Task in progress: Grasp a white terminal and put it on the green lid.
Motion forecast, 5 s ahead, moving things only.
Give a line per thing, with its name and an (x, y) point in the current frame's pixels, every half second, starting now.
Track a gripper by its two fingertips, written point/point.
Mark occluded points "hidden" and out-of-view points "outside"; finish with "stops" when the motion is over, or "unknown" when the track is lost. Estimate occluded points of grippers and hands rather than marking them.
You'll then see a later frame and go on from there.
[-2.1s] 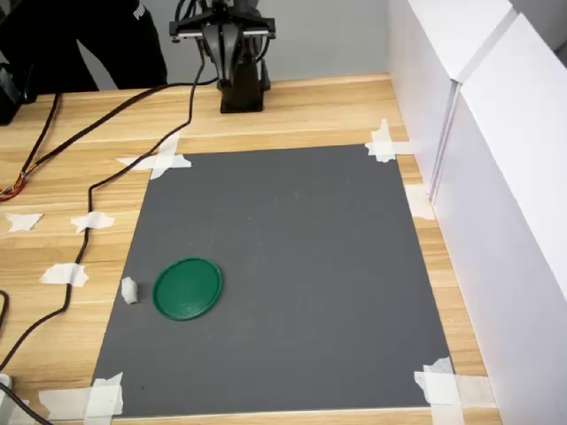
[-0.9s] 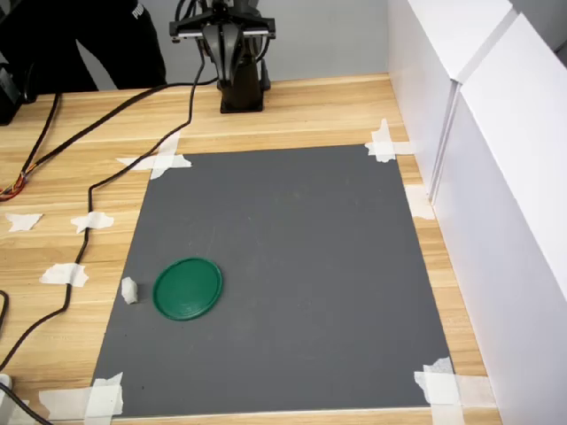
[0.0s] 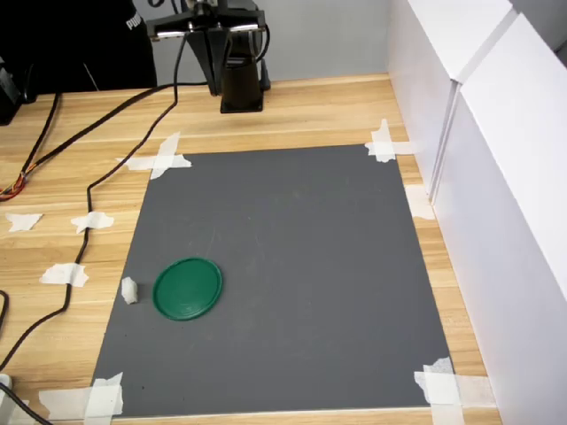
gripper: (218, 97)/(218, 97) (214, 109)/(212, 109) (208, 115)/(157, 126) (160, 159)/(92, 173) (127, 195)/(65, 213) (130, 236)/(71, 256) (146, 261)/(88, 282) (147, 274)/(92, 293) (149, 283)/(95, 301) (149, 287)/(98, 304) (138, 293)/(116, 300)

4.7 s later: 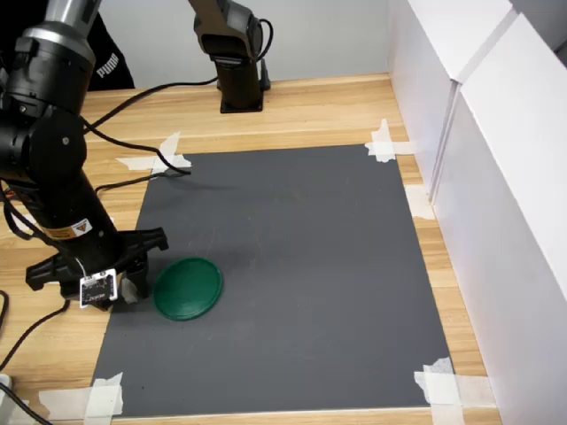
white terminal: (129, 290) (121, 294) (115, 271) (148, 260) (183, 264) (184, 275) stops
gripper: (147, 289)/(104, 304) (131, 295)/(123, 298) (116, 278)/(106, 281) (167, 256)/(158, 260) (188, 268)/(180, 272) (188, 276)/(180, 280) (200, 271)/(166, 290) (173, 226)/(137, 234) (183, 141)/(183, 141) (210, 123)/(210, 123) (224, 133)/(224, 133)

